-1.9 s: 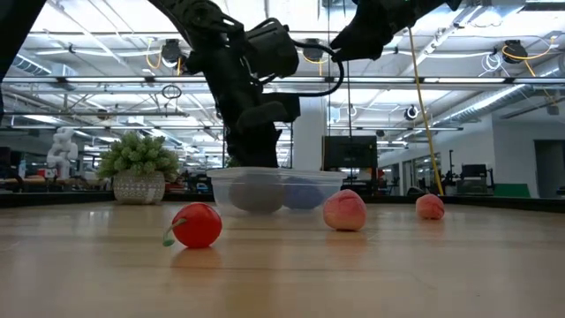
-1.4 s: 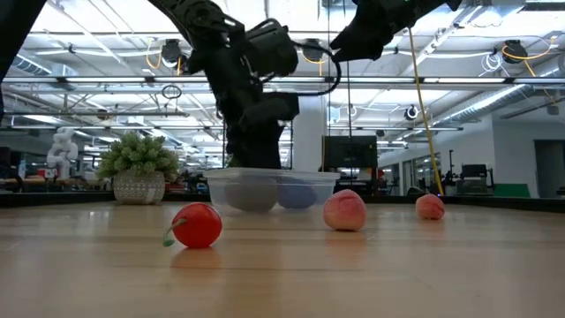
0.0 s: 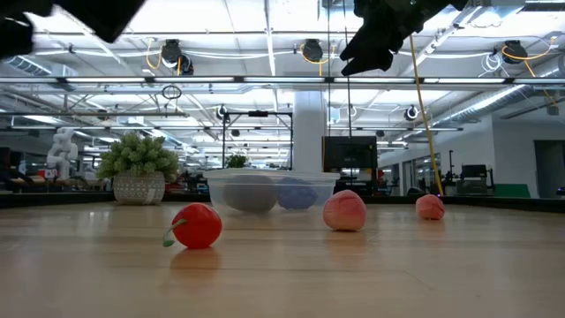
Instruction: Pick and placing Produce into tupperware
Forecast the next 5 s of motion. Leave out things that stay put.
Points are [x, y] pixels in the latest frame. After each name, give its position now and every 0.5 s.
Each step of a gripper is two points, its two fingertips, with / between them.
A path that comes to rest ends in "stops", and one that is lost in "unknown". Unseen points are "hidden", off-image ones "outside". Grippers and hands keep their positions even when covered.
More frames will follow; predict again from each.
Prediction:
small red fruit: hidden hidden hidden hidden hidden hidden hidden [196, 104] [266, 113] [276, 156] [278, 179]
robot's left gripper: outside outside outside outside outside outside [106, 132]/[105, 131] [195, 115]/[197, 115] [265, 122]/[268, 119] [276, 161]/[279, 158] [279, 182]/[283, 179]
robot's right gripper: [343, 65]/[346, 80] [343, 63]/[345, 79] [342, 62]/[344, 78] [341, 61]/[344, 77] [341, 60]/[343, 76] [341, 60]/[343, 76] [337, 56]/[340, 72] [339, 59]/[341, 73] [346, 77]/[352, 83] [353, 86]/[362, 90] [354, 86]/[362, 90]

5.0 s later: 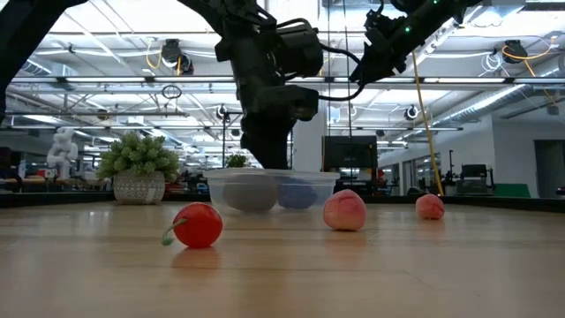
small red fruit: [278, 179] [276, 191] [275, 202] stops
robot's left gripper: [279, 182]/[283, 179] [277, 182]/[282, 178] [276, 162]/[283, 155] [245, 98]/[244, 82] [195, 50]/[193, 36] [162, 24]/[160, 9] stops
robot's right gripper: [354, 86]/[362, 90] [354, 87]/[363, 91] [361, 95]/[369, 99] [389, 89]/[389, 109] outside/[366, 31] outside/[409, 11] [456, 128]/[434, 132] [427, 168]/[414, 171] [437, 190]/[424, 195] [430, 196]/[418, 201] [428, 195]/[417, 200]

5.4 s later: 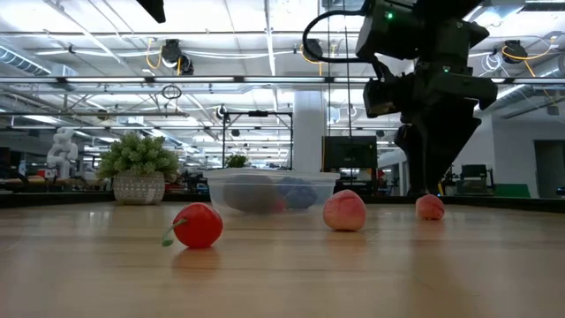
pink peach: [430, 208] [430, 208] [430, 208] [429, 207] [348, 128] [316, 138] [299, 175] [296, 196] stops
robot's left gripper: [164, 23]/[161, 8] [164, 23]/[161, 7] [164, 23]/[161, 7] [164, 22]/[162, 7] [165, 22]/[163, 6] [166, 22]/[162, 6] [167, 22]/[163, 7] [168, 22]/[164, 7] [182, 22]/[180, 1] [182, 99]/[167, 58] [186, 160]/[164, 116]
robot's right gripper: [429, 197]/[418, 202] [435, 220]/[424, 222] [438, 230]/[426, 230] [434, 231]/[429, 230] [357, 147]/[355, 153] [285, 132]/[285, 138] [289, 181]/[290, 185] [282, 171]/[282, 177] [296, 38]/[293, 48] outside [328, 16]/[328, 30]

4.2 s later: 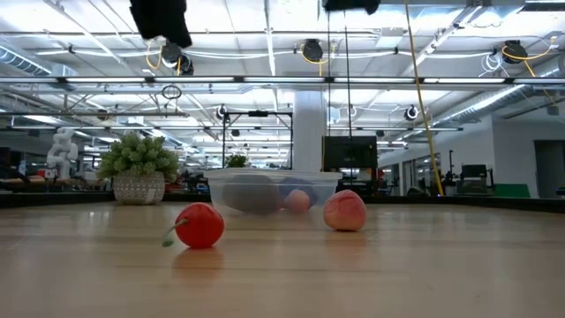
red cherry with green stem: [199, 225] [199, 225] [199, 225] [199, 225] [199, 225] [199, 225] [199, 225] [202, 215] [217, 172] [237, 135] [266, 134]
robot's left gripper: [188, 40]/[180, 8] [163, 136]/[133, 82] [199, 174]/[184, 141] [211, 175]/[201, 147] [203, 192]/[189, 168] [207, 214]/[195, 197] [208, 240]/[195, 230] [202, 239]/[194, 234] [211, 207]/[202, 198] [246, 136]/[242, 134] [280, 137]/[280, 138]
robot's right gripper: [327, 8]/[326, 20] outside/[335, 8] [326, 23]/[325, 36] [326, 23]/[325, 35] [325, 23]/[325, 34] [324, 21]/[324, 33] [324, 21]/[324, 33] [324, 21]/[324, 33] [324, 21]/[324, 33] [325, 22]/[324, 34] [336, 34]/[334, 45]

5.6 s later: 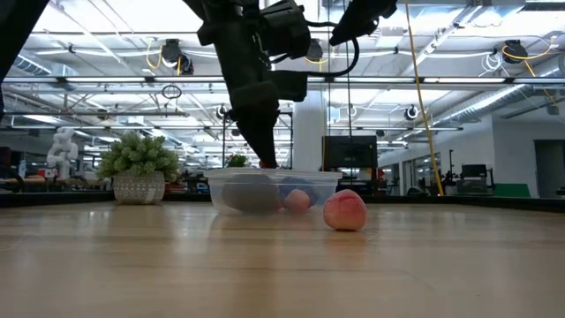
red cherry with green stem: [269, 165] [281, 190] stops
pink peach: [344, 211] [344, 211] [344, 211] [344, 211] [344, 211] [344, 211] [344, 211] [344, 211] [344, 211] [344, 211] [316, 162]
robot's left gripper: [273, 168]/[274, 167] [276, 166]/[277, 166] [217, 103]/[217, 103] [164, 36]/[164, 24] [157, 30]/[154, 17] stops
robot's right gripper: [336, 43]/[334, 51] [335, 43]/[334, 51] outside/[343, 21] [355, 14]/[335, 48] [348, 143]/[333, 156] [350, 165]/[333, 180] [344, 185]/[330, 202] [355, 230]/[339, 241] [353, 229]/[339, 240] [348, 232]/[339, 239] [316, 166]/[310, 178]

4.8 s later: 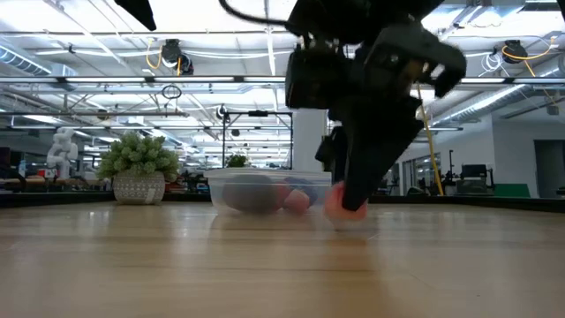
pink peach: [345, 202] [273, 102] [280, 111] [287, 121] [296, 140] [309, 182] stops
robot's left gripper: [156, 31]/[152, 19] [156, 31]/[153, 18] [157, 31]/[152, 19] [158, 31]/[155, 21] [158, 31]/[155, 21] [158, 31]/[155, 21] [161, 36]/[160, 25] [237, 54]/[228, 31] outside outside outside
robot's right gripper: [342, 221]/[335, 227] [272, 112]/[266, 122] [271, 145]/[272, 149] [295, 148]/[294, 149] [292, 142]/[292, 143] [286, 150]/[285, 151] [316, 108]/[314, 107] [410, 38]/[410, 46] [421, 22]/[422, 32] [407, 16]/[408, 27] [403, 27]/[404, 36]

